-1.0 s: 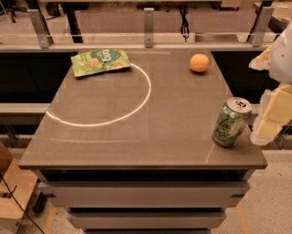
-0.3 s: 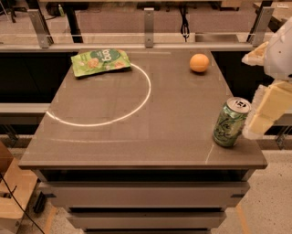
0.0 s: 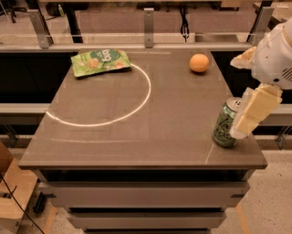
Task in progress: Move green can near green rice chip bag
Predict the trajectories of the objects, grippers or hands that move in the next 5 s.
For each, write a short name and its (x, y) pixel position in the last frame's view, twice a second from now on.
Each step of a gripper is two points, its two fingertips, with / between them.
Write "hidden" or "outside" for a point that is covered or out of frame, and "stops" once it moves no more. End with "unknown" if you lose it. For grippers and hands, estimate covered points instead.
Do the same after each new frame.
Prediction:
green soda can: (232, 122) (232, 122) (232, 122) (229, 120) (221, 112) (207, 94) (200, 95) (182, 91) (168, 88) (168, 86) (164, 79)
robot gripper: (235, 134)/(232, 63) (231, 139)/(229, 76) (228, 142)/(228, 91) (224, 130)/(224, 99) (217, 120)/(218, 91) (203, 104)/(203, 73) (195, 105)/(197, 74) (178, 99)/(180, 72) (164, 95)/(166, 70) (164, 93)/(166, 68) (159, 86)/(162, 62)

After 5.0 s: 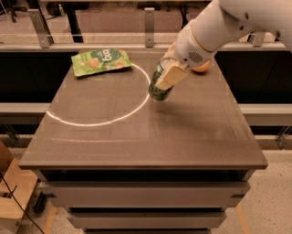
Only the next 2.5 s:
green soda can: (164, 79) (156, 72) (149, 66) (142, 61) (137, 62) (136, 64)
robot gripper: (159, 86)/(162, 62) (151, 79)/(153, 57) (143, 72)/(145, 51) (137, 67)/(138, 48) (132, 67)/(134, 48) (131, 69)/(132, 50)

